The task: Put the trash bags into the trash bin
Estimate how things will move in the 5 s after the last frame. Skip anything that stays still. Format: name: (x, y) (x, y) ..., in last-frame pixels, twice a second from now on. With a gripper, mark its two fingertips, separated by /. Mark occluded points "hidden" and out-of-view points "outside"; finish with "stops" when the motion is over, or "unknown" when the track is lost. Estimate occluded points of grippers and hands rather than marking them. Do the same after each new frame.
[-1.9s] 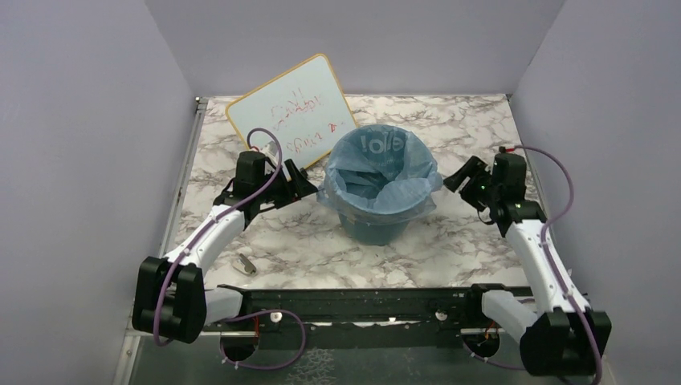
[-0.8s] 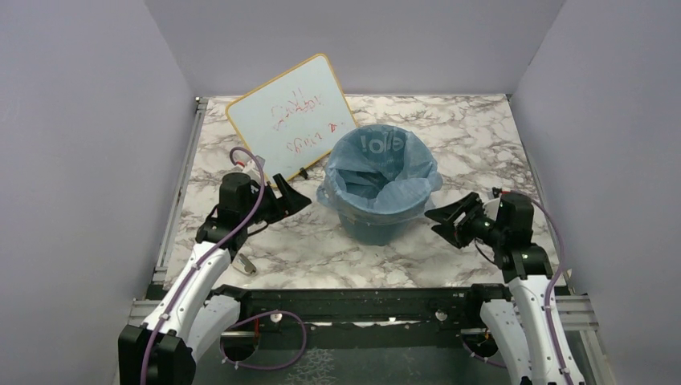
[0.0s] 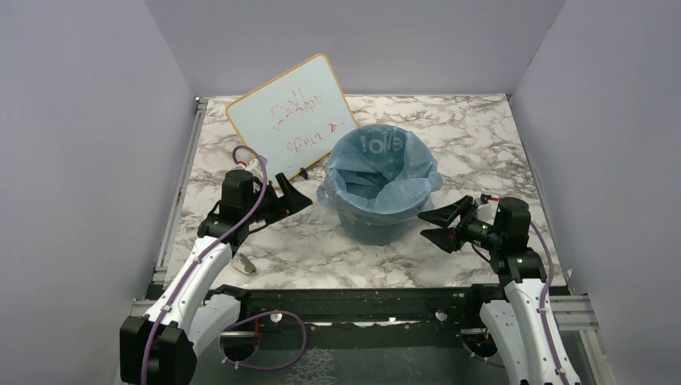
robot's right gripper: (420, 214)/(421, 230) (416, 212)/(417, 228) (413, 226)/(418, 241) (417, 219)/(421, 230) (413, 216)/(417, 231) (417, 226)/(423, 237) (416, 211)/(420, 223) (405, 217)/(410, 227) (402, 229)/(411, 242) (409, 225)/(416, 230) (405, 214)/(411, 221)

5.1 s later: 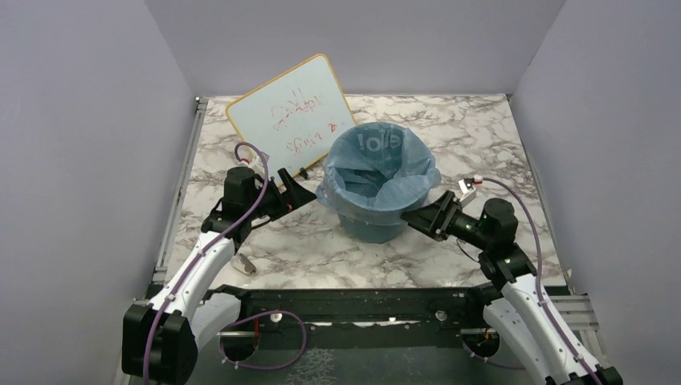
robot's left gripper: (297, 205)/(315, 195) (297, 206)/(315, 196) (297, 207)/(315, 197) (295, 206)/(314, 196) (287, 199)/(309, 189) (305, 191)/(323, 183) (312, 188)/(327, 181) (317, 176)/(330, 171) (312, 180)/(328, 175) (306, 182)/(323, 178) (312, 196)/(328, 192)
robot's right gripper: (402, 215)/(408, 222) (401, 223)/(413, 233) (411, 211)/(420, 219) (450, 197)/(468, 209) (445, 191)/(455, 205) (421, 176)/(429, 187) (411, 180)/(421, 191) (412, 178)/(422, 189) (414, 177)/(425, 189) (421, 170)/(433, 181) (415, 181)/(426, 193)

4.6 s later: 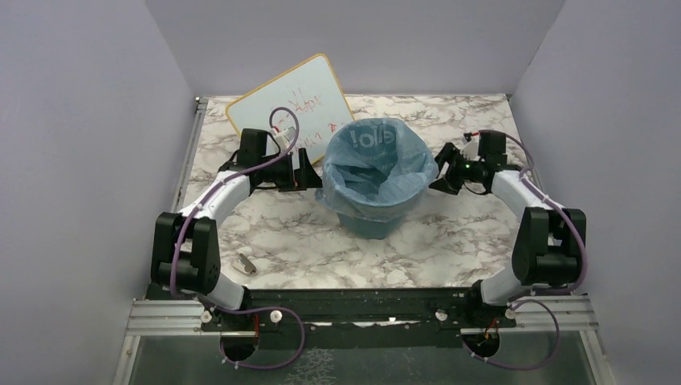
robot's left gripper: (307, 187)/(324, 184) (316, 196)/(331, 192) (315, 203)/(331, 199) (314, 199)/(329, 195) (313, 198)/(330, 194) (313, 199)/(330, 194) (313, 199)/(330, 194) (313, 200)/(330, 195) (313, 199)/(330, 194) (310, 195)/(328, 191) (306, 192)/(326, 188)
robot's right gripper: (418, 174)/(429, 185) (417, 183)/(429, 195) (452, 151)/(472, 162) (437, 122)/(450, 123) (381, 127)/(412, 114) (372, 114)/(401, 107) (348, 164)/(377, 149) (354, 188)/(379, 173) (357, 202)/(381, 186) (358, 217)/(379, 201) (361, 228)/(383, 213)

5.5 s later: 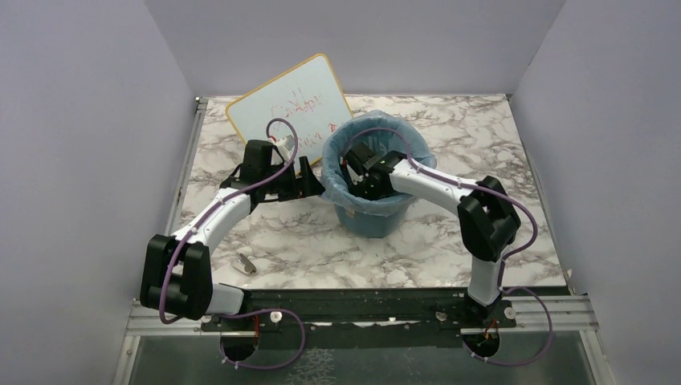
robot's right gripper: (360, 221)/(382, 205) (363, 229)/(384, 213) (359, 217)/(382, 201) (355, 203)/(379, 187) (353, 205)/(379, 192) (346, 196)/(372, 185) (342, 177)/(370, 165) (365, 113)/(397, 102) (368, 114)/(385, 110) (361, 118)/(376, 113) (385, 105)/(411, 100)

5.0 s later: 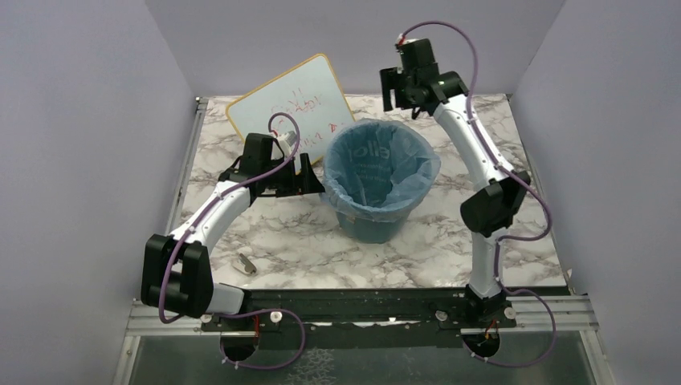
robot's left gripper: (304, 191)/(324, 189) (279, 172)/(306, 167) (294, 133)/(322, 135) (376, 157)/(401, 176) (373, 178)/(396, 198) (369, 198)/(390, 217) (365, 213)/(385, 230) (364, 214)/(384, 231) (366, 202)/(388, 218) (372, 189)/(394, 206) (372, 165)/(395, 183)
robot's right gripper: (388, 103)/(414, 99) (450, 144)/(476, 156) (422, 177)/(436, 193) (415, 185)/(428, 200) (413, 194)/(425, 209) (413, 194)/(425, 209) (414, 194)/(426, 208) (417, 185)/(430, 200) (418, 187)/(432, 202) (418, 189)/(433, 204) (435, 165)/(456, 176)

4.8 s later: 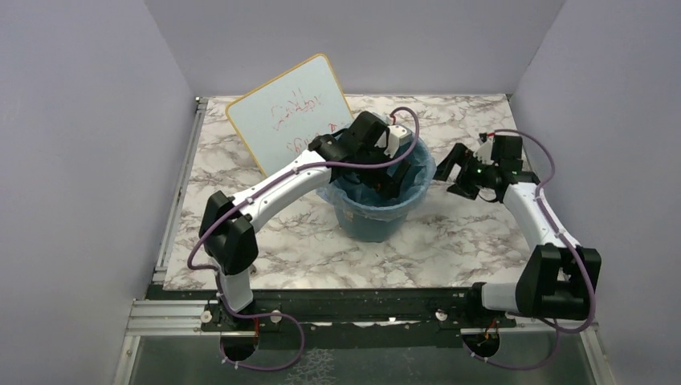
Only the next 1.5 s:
robot's left gripper: (375, 177)/(398, 194) (351, 132)/(379, 149) (303, 142)/(333, 147) (311, 151)/(339, 156)
robot's right gripper: (428, 175)/(447, 188) (443, 149)/(464, 155) (410, 98)/(421, 97) (365, 103)/(374, 99)

